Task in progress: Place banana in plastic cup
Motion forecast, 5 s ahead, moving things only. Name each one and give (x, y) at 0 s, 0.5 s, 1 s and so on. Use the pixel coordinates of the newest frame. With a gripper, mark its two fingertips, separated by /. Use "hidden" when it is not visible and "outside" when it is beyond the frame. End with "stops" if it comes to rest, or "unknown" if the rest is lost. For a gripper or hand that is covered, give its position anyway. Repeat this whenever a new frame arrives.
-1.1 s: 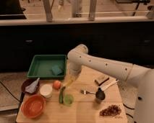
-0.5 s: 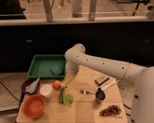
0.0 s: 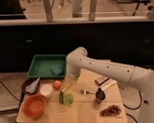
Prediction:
yellow banana: (67, 86) (67, 91) (67, 94) (67, 97) (68, 99) (68, 100) (69, 100) stops
robot's right gripper: (71, 85)/(70, 84) (70, 88)/(69, 87) (70, 90)/(69, 89) (70, 93)/(69, 93) (71, 96)/(70, 95) (74, 98)/(68, 95) (79, 101)/(64, 92) (79, 102)/(64, 92) (79, 101)/(64, 92) (79, 100)/(63, 91) (78, 99)/(63, 90)

